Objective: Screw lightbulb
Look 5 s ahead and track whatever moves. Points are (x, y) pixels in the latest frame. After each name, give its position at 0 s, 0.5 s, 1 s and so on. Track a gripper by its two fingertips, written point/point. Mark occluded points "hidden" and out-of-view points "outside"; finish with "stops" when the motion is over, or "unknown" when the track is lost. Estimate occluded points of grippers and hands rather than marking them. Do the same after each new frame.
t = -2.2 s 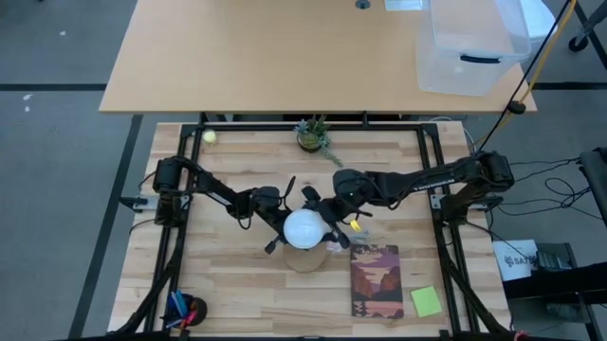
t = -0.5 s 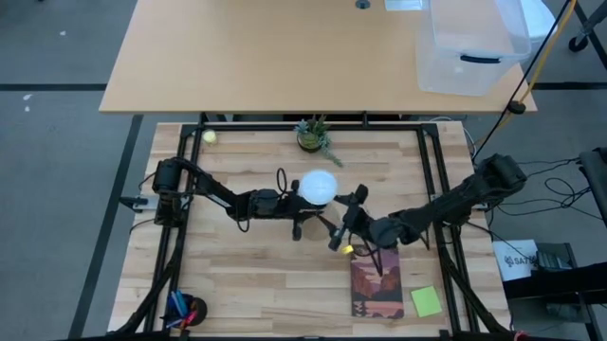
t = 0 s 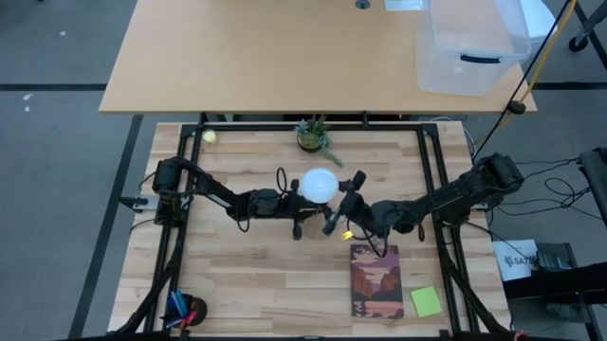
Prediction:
white lightbulb: (319, 188) (309, 194) (308, 206) (307, 215) (312, 215) (310, 217) (312, 210) (316, 201) (318, 195) (318, 190) (319, 195)
lamp with round wooden base and black socket: (317, 215) (311, 221) (310, 229) (309, 236) (309, 239) (308, 240) (311, 236) (315, 227) (316, 221) stops
robot's left gripper: (322, 208)/(322, 210) (321, 223)/(321, 225) (314, 239)/(312, 241) (311, 241)/(309, 243) (310, 242)/(309, 244) (311, 241)/(310, 243) (314, 237)/(312, 239) (319, 224)/(319, 226) (321, 215)/(320, 217) stops
robot's right gripper: (311, 194)/(322, 179) (306, 200)/(311, 188) (302, 216)/(302, 203) (306, 225)/(301, 212) (311, 228)/(304, 216) (310, 230)/(302, 216) (316, 226)/(309, 206) (320, 217)/(318, 198) (319, 212)/(324, 192) (306, 204)/(314, 186) (307, 199)/(314, 185)

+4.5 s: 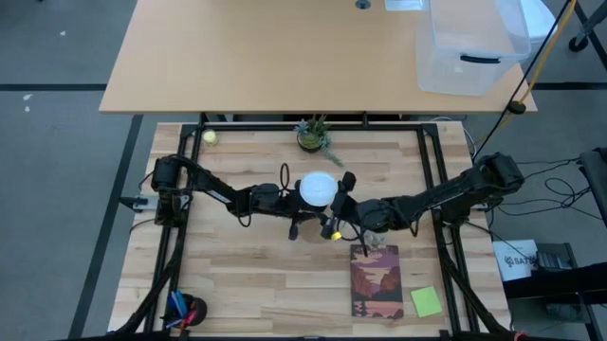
white lightbulb: (318, 190) (319, 195) (319, 201) (315, 208) (323, 203) (331, 181) (339, 181) (343, 184) (340, 188) (338, 193) (335, 197)
lamp with round wooden base and black socket: (316, 217) (317, 218) (317, 222) (313, 230) stops
robot's left gripper: (321, 213)/(320, 215) (321, 214)/(320, 216) (320, 219)/(320, 221) (315, 235)/(314, 237) (314, 238)/(312, 240) (317, 233)/(316, 236) (321, 221)/(316, 234) (311, 215)/(305, 229) (290, 191)/(289, 208) (260, 182)/(262, 191) (254, 190)/(254, 190)
robot's right gripper: (306, 204)/(314, 186) (307, 199)/(314, 185) (309, 203)/(312, 193) (306, 218)/(304, 207) (306, 220)/(303, 209) (317, 186)/(318, 174) (331, 189)/(332, 178) (340, 194)/(341, 184) (341, 196)/(343, 187) (343, 203)/(344, 194) (342, 205)/(343, 197)

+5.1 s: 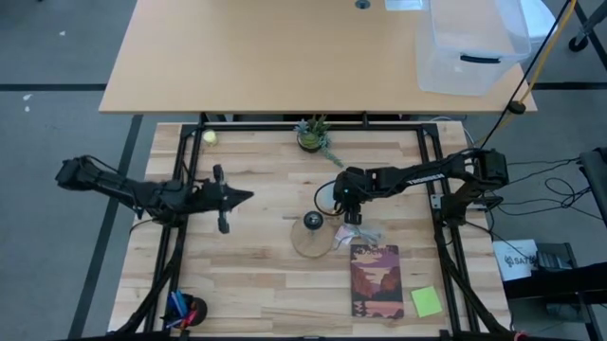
robot's left gripper: (254, 194)/(254, 194) (247, 193)/(247, 193) (245, 193)/(245, 193) (241, 191)/(241, 191) (239, 192)/(239, 192) stops
robot's right gripper: (342, 205)/(343, 197) (342, 205)/(343, 197) (342, 205)/(343, 196) (343, 206)/(344, 198) (342, 207)/(342, 198) (342, 207)/(343, 198) (343, 207)/(343, 199) (343, 207)/(343, 199) (342, 208)/(342, 195) (340, 207)/(340, 192) (336, 179)/(336, 175)

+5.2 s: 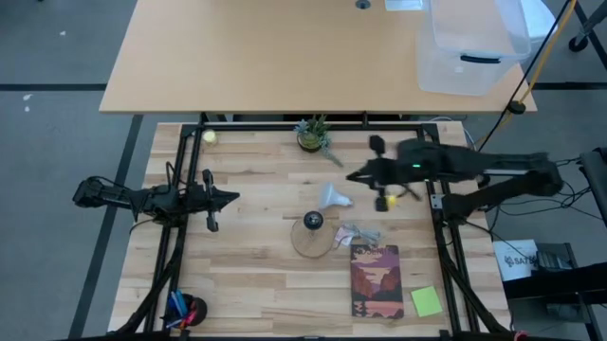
white lightbulb: (333, 196) (334, 194) (337, 189) (341, 184) (344, 181) (343, 181) (341, 183) (337, 188) stops
robot's right gripper: (344, 178)/(344, 177) (368, 198)/(368, 198) (376, 210)/(376, 210) (382, 214)/(382, 214) stops

